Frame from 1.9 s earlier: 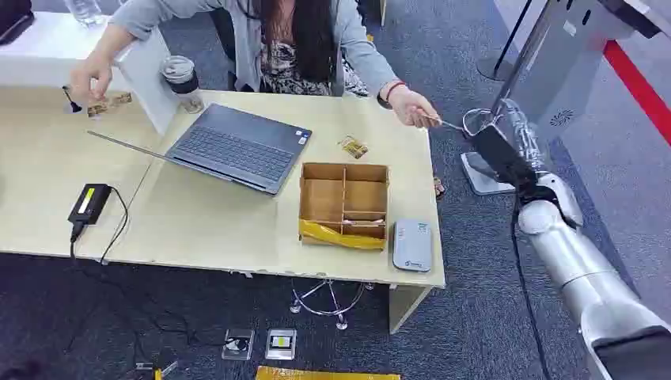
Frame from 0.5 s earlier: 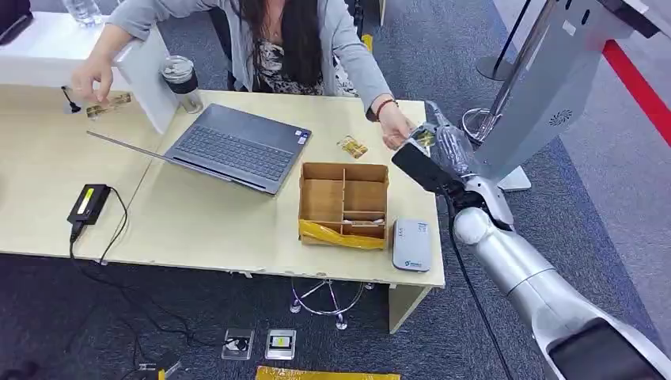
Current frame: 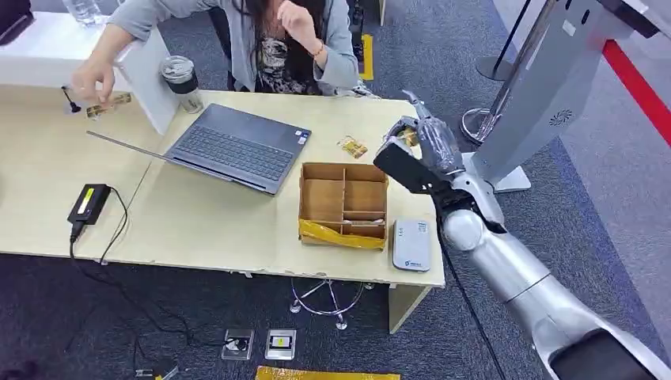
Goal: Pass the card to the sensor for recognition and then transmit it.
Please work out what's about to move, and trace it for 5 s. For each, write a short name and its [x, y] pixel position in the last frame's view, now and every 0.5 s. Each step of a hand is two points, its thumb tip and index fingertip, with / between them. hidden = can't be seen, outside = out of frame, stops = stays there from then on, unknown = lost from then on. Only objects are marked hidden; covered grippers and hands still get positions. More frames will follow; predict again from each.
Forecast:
gold card: [409, 138] [411, 183] [419, 199] [427, 216] [429, 220] [429, 221] [410, 206] [380, 179] [349, 152] [342, 148] [351, 150]
robot hand: [397, 141]/[401, 127] [399, 186]/[404, 174] [410, 203]/[413, 192] [420, 220]/[423, 211] [422, 224]/[424, 215] [422, 225]/[424, 215] [403, 209]/[404, 199] [373, 182]/[372, 171] [343, 155]/[340, 143] [335, 152]/[331, 139] [334, 153]/[326, 123]
human hand on the left: [105, 99]/[97, 103] [113, 96]/[106, 104] [114, 96]/[107, 105] [114, 96]/[109, 106] [115, 97]/[109, 106] [115, 97]/[109, 107] [116, 98]/[110, 108] stops
human hand on the right: [281, 17]/[283, 4] outside outside [311, 48]/[318, 40] [317, 69]/[323, 67] [323, 96]/[329, 101] [323, 113]/[329, 122] [319, 125]/[325, 134] [314, 136]/[322, 146] [315, 135]/[322, 148] [328, 116]/[334, 127]

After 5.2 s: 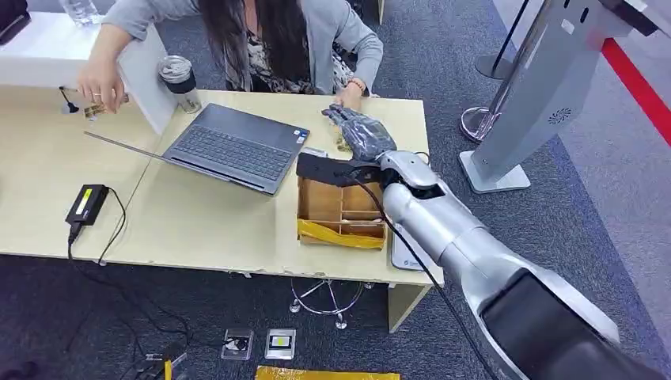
robot hand: [333, 153]/[323, 112] [340, 165]/[342, 127] [376, 195]/[369, 147] [394, 221]/[394, 155] [368, 234]/[370, 163] [330, 244]/[335, 172] [332, 238]/[337, 174] [333, 233]/[339, 176] [341, 238]/[348, 187] [345, 240]/[351, 186] [349, 242]/[354, 186]
human hand on the right: [335, 104]/[342, 112] [272, 113]/[266, 127] [272, 114]/[272, 128] [272, 115]/[274, 130] [271, 115]/[272, 131] [269, 115]/[269, 131] [271, 115]/[272, 130] stops

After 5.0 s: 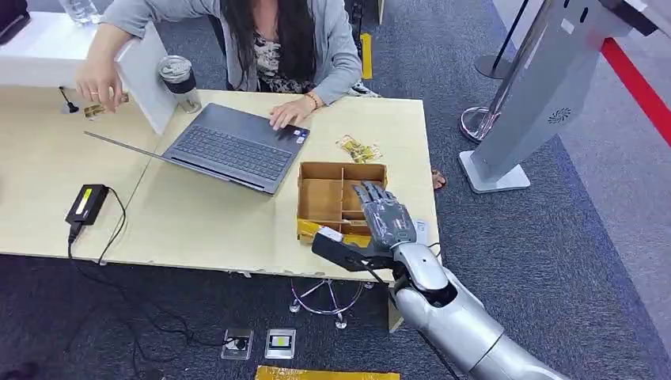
pale printed card: [363, 222] [363, 222] [363, 222] [363, 222] [363, 222] [363, 222] [363, 222] [363, 222] [359, 210] [349, 182] [339, 153]
robot hand: [349, 242]/[354, 186] [349, 242]/[353, 188] [349, 244]/[352, 190] [349, 244]/[352, 192] [351, 243]/[352, 191] [355, 241]/[354, 191] [358, 241]/[356, 192] [359, 240]/[356, 196] [357, 222]/[353, 193] [350, 188]/[345, 167] [344, 155]/[336, 142]
human hand on the right: [272, 114]/[275, 129] [272, 118]/[277, 129] [273, 119]/[277, 131] [273, 119]/[277, 131] [273, 119]/[277, 131] [273, 119]/[277, 131] [274, 119]/[277, 131] [274, 119]/[277, 131] [281, 115]/[283, 128] [296, 106]/[297, 118] [312, 97]/[311, 109]

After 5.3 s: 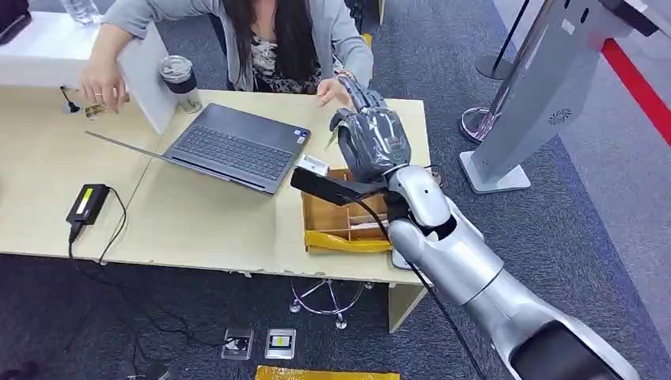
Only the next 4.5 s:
pale printed card: [333, 136] [307, 124] [312, 131] [341, 132] [345, 134] [348, 137] [359, 180] [368, 223] stops
robot hand: [340, 134]/[331, 127] [311, 119]/[303, 112] [317, 127]/[311, 109] [365, 146]/[355, 93] [480, 238]/[470, 194] [596, 330]/[584, 295] [604, 361]/[597, 333] [589, 373]/[587, 351] stops
human hand on the right: [321, 91]/[320, 104] [298, 88]/[286, 88] [314, 103]/[306, 109] [340, 122]/[346, 130] [343, 123]/[350, 131] [346, 125]/[354, 131] [342, 171]/[352, 181] [339, 218]/[351, 230] [347, 222]/[357, 232] [351, 225]/[361, 233]

